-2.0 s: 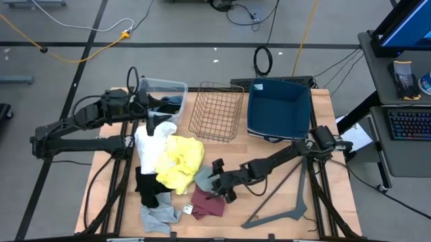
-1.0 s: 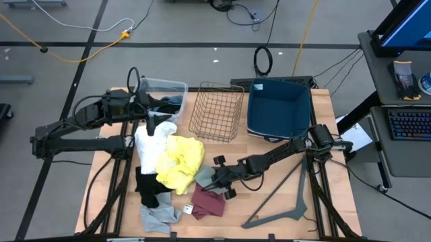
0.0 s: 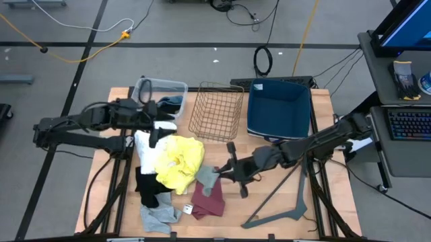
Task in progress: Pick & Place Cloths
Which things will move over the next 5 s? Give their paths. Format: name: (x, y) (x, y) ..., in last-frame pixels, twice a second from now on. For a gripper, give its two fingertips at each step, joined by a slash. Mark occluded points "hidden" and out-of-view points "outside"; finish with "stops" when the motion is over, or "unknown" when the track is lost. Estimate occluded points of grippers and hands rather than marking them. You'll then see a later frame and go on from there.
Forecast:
gray-green cloth: (207, 179) (211, 177) (211, 157) (209, 154) (207, 150) (209, 147) (210, 145) (208, 145) (208, 146) (206, 151) (199, 145)
robot's left gripper: (176, 118)/(177, 130) (194, 137)/(191, 151) (198, 148)/(191, 161) (205, 149)/(197, 162) (204, 152)/(194, 165) (211, 149)/(204, 163) (212, 148)/(207, 163) (216, 141)/(213, 156) (216, 142)/(214, 153) (213, 153)/(213, 153) (197, 134)/(197, 134)
robot's right gripper: (213, 175)/(213, 175) (215, 164)/(215, 164) (216, 147)/(216, 146) (215, 142)/(215, 141) (212, 137)/(212, 137) (208, 135)/(208, 135) (209, 133)/(209, 133) (202, 139)/(202, 139) (201, 143)/(201, 143) (200, 150)/(200, 147) (214, 168)/(212, 162)

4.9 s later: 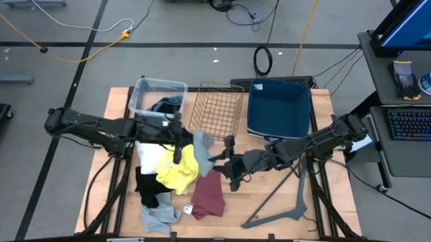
gray-green cloth: (203, 151) (183, 119) (162, 92) (155, 88) (155, 93) (159, 100) (163, 104) stops
robot's left gripper: (201, 139)/(201, 139) (179, 110)/(179, 110) (156, 81)/(156, 81) (145, 74)/(145, 74) (149, 78)/(149, 78) (150, 90)/(150, 90) (153, 96)/(154, 96) (152, 97)/(158, 99) (146, 90)/(157, 95) (156, 97)/(164, 103) (168, 118)/(171, 125)
robot's right gripper: (210, 166)/(209, 160) (227, 170)/(226, 164) (236, 171)/(234, 165) (241, 175)/(240, 169) (239, 177)/(238, 171) stops

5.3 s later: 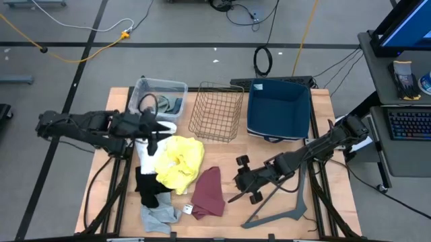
maroon cloth: (207, 194) (207, 194) (207, 194) (207, 194) (207, 194) (206, 194) (207, 193) (207, 186) (204, 173) (204, 163) (205, 165)
robot's left gripper: (171, 129)/(172, 134) (174, 146)/(174, 146) (175, 147)/(175, 148) (175, 147)/(175, 148) (175, 146)/(175, 151) (175, 141)/(175, 152) (175, 140)/(175, 152) (183, 143)/(183, 155) (197, 150)/(196, 163) (205, 154)/(203, 166) (207, 155)/(206, 167)
robot's right gripper: (236, 185)/(234, 179) (229, 195)/(226, 190) (224, 197)/(220, 190) (217, 203)/(211, 192) (218, 201)/(213, 188) (219, 203)/(214, 190) (219, 197)/(217, 192) (214, 192)/(214, 192) (212, 173)/(212, 172) (209, 166)/(209, 165) (208, 164)/(208, 164)

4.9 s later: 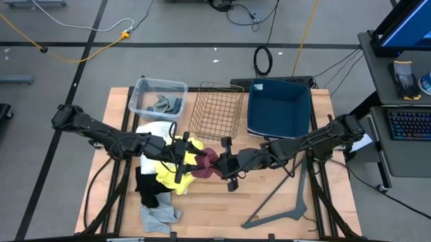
maroon cloth: (205, 163) (205, 171) (205, 168) (209, 156) (213, 129) (218, 106) (223, 94) (222, 98) (221, 102) (220, 105) (220, 107)
robot's left gripper: (207, 155)/(206, 167) (210, 161)/(208, 173) (210, 165)/(210, 166) (213, 152)/(213, 153) (218, 122)/(218, 123) (219, 95)/(220, 96) (225, 83)/(226, 83) (225, 87)/(226, 88) (226, 93)/(226, 94) (223, 95)/(227, 99) (220, 94)/(226, 102)
robot's right gripper: (208, 164)/(208, 164) (204, 164)/(204, 164) (205, 166)/(205, 164) (230, 180)/(227, 172) (248, 191)/(247, 190) (258, 189)/(258, 189) (264, 183)/(264, 183) stops

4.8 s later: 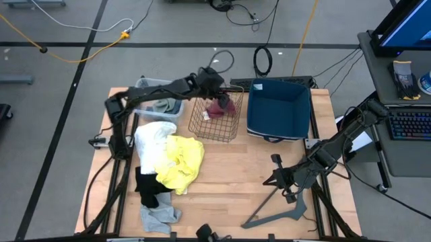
black cloth: (152, 186) (152, 186) (152, 186) (152, 186) (152, 186) (152, 186) (152, 186) (152, 186) (151, 186) (152, 186) (162, 186)
robot's left gripper: (222, 90)/(228, 97) (208, 121)/(211, 130) (178, 155)/(181, 160) (161, 182)/(162, 183) (146, 189)/(149, 192) (144, 188)/(156, 196) (143, 190)/(155, 198) (147, 190)/(154, 196) (147, 193)/(147, 193) (143, 185)/(143, 185) (160, 175)/(160, 175)

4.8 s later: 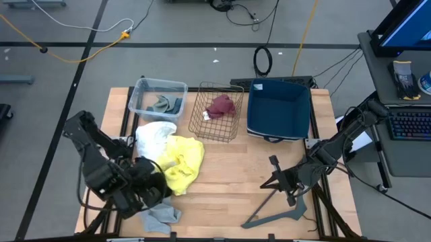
black cloth: (153, 188) (176, 183) (198, 178) (215, 179) (227, 184) (224, 176) (220, 170) (218, 153) (217, 130) (216, 103) (212, 95)
robot's left gripper: (153, 180)/(153, 180) (174, 174)/(174, 174) (197, 172)/(197, 172) (220, 176)/(220, 176) (232, 184)/(232, 184) (231, 185)/(231, 185) (225, 184)/(225, 185) (200, 175)/(200, 179) (183, 165)/(185, 169) (174, 169)/(176, 173) (167, 174)/(169, 177)
robot's right gripper: (260, 187)/(260, 187) (256, 192)/(255, 191) (241, 190)/(240, 182) (233, 185)/(233, 168) (228, 177)/(228, 159) (226, 168)/(226, 161) (226, 165)/(226, 165) (225, 149)/(225, 149) (223, 118)/(223, 118) (222, 90)/(222, 90) (213, 79)/(213, 79)

